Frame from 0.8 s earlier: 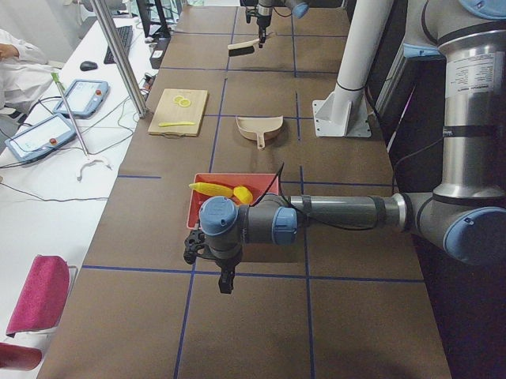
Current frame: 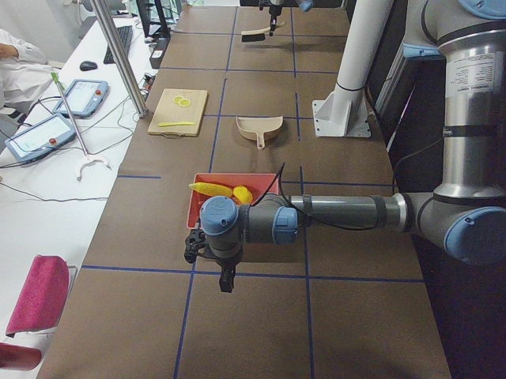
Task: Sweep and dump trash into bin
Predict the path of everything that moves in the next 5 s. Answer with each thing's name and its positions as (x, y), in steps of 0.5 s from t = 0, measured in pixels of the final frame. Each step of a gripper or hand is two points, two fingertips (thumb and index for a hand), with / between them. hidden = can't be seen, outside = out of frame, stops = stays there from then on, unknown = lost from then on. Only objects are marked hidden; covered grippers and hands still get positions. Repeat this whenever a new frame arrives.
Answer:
human hand: (13, 51)/(18, 55) (14, 48)/(19, 53) (14, 47)/(17, 54) (13, 51)/(12, 59) (12, 55)/(8, 63) (12, 51)/(12, 58) (13, 47)/(17, 52) stops
robot's right gripper: (271, 37)/(271, 35) (270, 38)/(270, 36) (268, 40)/(269, 38) (268, 41)/(268, 35) (270, 34)/(269, 28) (270, 20)/(268, 14) (267, 4)/outside outside (265, 2)/outside stops

